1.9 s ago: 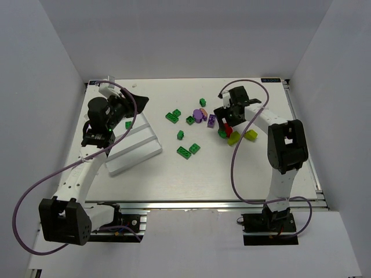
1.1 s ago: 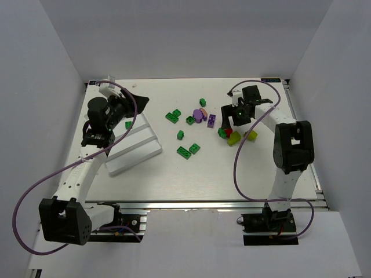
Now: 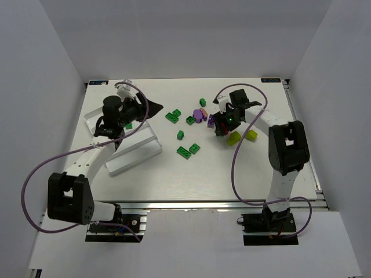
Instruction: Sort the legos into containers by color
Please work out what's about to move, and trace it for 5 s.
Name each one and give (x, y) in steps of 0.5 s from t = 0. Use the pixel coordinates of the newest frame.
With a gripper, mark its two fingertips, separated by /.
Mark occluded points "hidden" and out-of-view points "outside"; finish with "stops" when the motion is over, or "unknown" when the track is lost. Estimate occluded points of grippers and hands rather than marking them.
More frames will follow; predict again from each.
red rounded brick: (225, 129) (203, 133) (200, 134) hidden hidden (189, 129) (189, 127) (190, 125) (192, 125) (195, 129) (197, 131)
medium green brick: (221, 132) (204, 141) (202, 143) hidden hidden (189, 136) (190, 135) (192, 133) (194, 134) (197, 137) (198, 139)
robot's left gripper: (156, 109)/(163, 106) (185, 125)/(191, 125) (191, 131)/(197, 133) (194, 136)/(199, 137) (196, 137)/(199, 138) (193, 135)/(197, 136) (181, 123)/(185, 124) (183, 122)/(187, 125) (188, 124)/(190, 127) (192, 128)/(194, 132) (194, 130)/(195, 134)
robot's right gripper: (217, 135)/(226, 129) (203, 145)/(206, 131) (199, 146)/(201, 131) (197, 149)/(199, 133) (197, 149)/(199, 134) (196, 148)/(201, 129) (199, 138)/(207, 121) (196, 143)/(200, 132) (199, 150)/(198, 138) (199, 148)/(198, 137) (197, 143)/(198, 135)

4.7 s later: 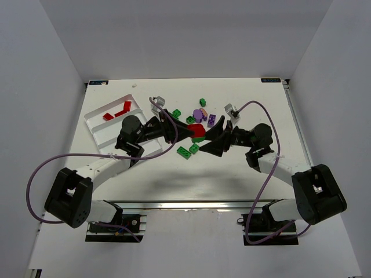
red rounded brick: (197, 130) (197, 132) (188, 127) (161, 110) hidden hidden hidden (111, 113) (111, 113) hidden hidden
medium green brick: (198, 138) (198, 140) (198, 142) (197, 142) (197, 142) (197, 142) (196, 143) (182, 140) (160, 127) hidden (135, 122)
robot's left gripper: (193, 129)/(194, 132) (194, 130)/(195, 134) (192, 131)/(194, 135) (159, 107)/(162, 109) (118, 98)/(123, 95) (111, 110)/(117, 107) (106, 116)/(118, 109) (107, 101)/(107, 101) (104, 98)/(116, 92) stops
robot's right gripper: (199, 147)/(198, 137) (198, 143)/(198, 135) (197, 143)/(197, 139) (197, 144)/(197, 140) (195, 144)/(196, 139) (195, 144)/(197, 140) (195, 145)/(196, 140) (188, 145)/(190, 139) (152, 116)/(154, 110) (142, 124)/(145, 118) (137, 122)/(145, 109)

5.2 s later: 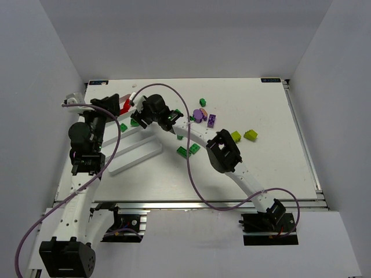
small green brick: (180, 135) (180, 135) (180, 135) (180, 135) (180, 135) (179, 134) hidden hidden (130, 126) stops
robot's left gripper: (109, 96)/(117, 94) (150, 106)/(162, 105) (168, 125)/(181, 127) (170, 127)/(182, 131) (177, 132)/(182, 134) (168, 121)/(173, 122) (126, 114)/(131, 113) (121, 119)/(126, 119) (125, 116)/(135, 115) (171, 123)/(185, 124) (166, 144)/(180, 137)
robot's right gripper: (137, 120)/(144, 109) (193, 114)/(202, 101) (220, 128)/(220, 127) (221, 134)/(223, 132) (223, 131)/(224, 129) (224, 129)/(224, 129) (221, 131)/(221, 131) (220, 132)/(220, 132) stops

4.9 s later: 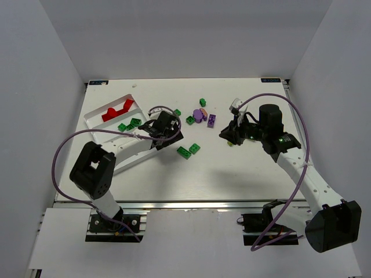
long green brick: (184, 152) (184, 152) (184, 152) (184, 152) hidden hidden hidden hidden (128, 122) (128, 122) hidden
robot's left gripper: (166, 144)/(180, 137) (172, 150)/(186, 143) (172, 151)/(187, 145) (174, 155)/(187, 151) (181, 156)/(187, 154) (178, 151)/(185, 151) (142, 116)/(148, 116) (122, 115)/(129, 115) (118, 119)/(130, 118) (121, 116)/(138, 112) (134, 113)/(147, 111)
robot's right gripper: (219, 134)/(221, 132) (219, 134)/(221, 131) (220, 133)/(222, 131) (221, 133)/(222, 130) (220, 134)/(222, 131) (220, 134)/(222, 131) (220, 134)/(222, 131) (220, 134)/(222, 131) (220, 134)/(222, 131) (205, 153)/(209, 139) (201, 165)/(192, 149)

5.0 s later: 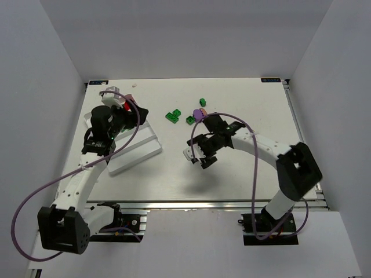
square green brick: hidden hidden hidden (192, 142) (199, 137) (194, 144) (192, 141) hidden hidden hidden hidden
robot's left gripper: (133, 112)/(147, 110) (130, 107)/(145, 106) (132, 109)/(146, 108) (151, 113)/(163, 115) (176, 126)/(184, 132) (183, 133)/(190, 138) (187, 138)/(193, 143) (190, 142)/(194, 145) (191, 141)/(194, 143) (154, 121)/(158, 121) (115, 118)/(120, 117)
robot's right gripper: (200, 163)/(191, 149) (196, 154)/(189, 144) (192, 147)/(190, 143) (193, 147)/(191, 141) (198, 137)/(200, 132) (193, 146)/(195, 138) (190, 145)/(192, 138) (186, 148)/(188, 140) (186, 149)/(191, 134) (194, 142)/(195, 139) (194, 141)/(194, 141)

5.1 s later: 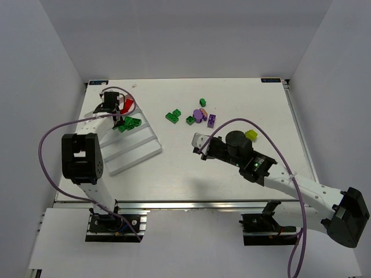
small green brick: (202, 103) (202, 103) (202, 103) (202, 103) (202, 103) (202, 103) (202, 104) (205, 105) (203, 123) (195, 131) (187, 135)
robot's left gripper: (113, 125)/(117, 124) (105, 125)/(120, 120) (133, 107)/(138, 105) (136, 107)/(145, 105) (135, 107)/(145, 105) (136, 107)/(146, 105) (143, 109)/(153, 107) (166, 118)/(175, 120) (179, 125)/(185, 132) (187, 130)/(190, 139) (190, 134)/(192, 143)
robot's right gripper: (194, 140)/(194, 140) (202, 136)/(213, 118) (221, 119)/(232, 111) (207, 91)/(218, 85) (200, 98)/(209, 94) (199, 102)/(207, 98) (200, 102)/(203, 100) (203, 94)/(207, 92) (203, 123)/(204, 121) (187, 135)/(187, 132) (185, 136)/(185, 132)

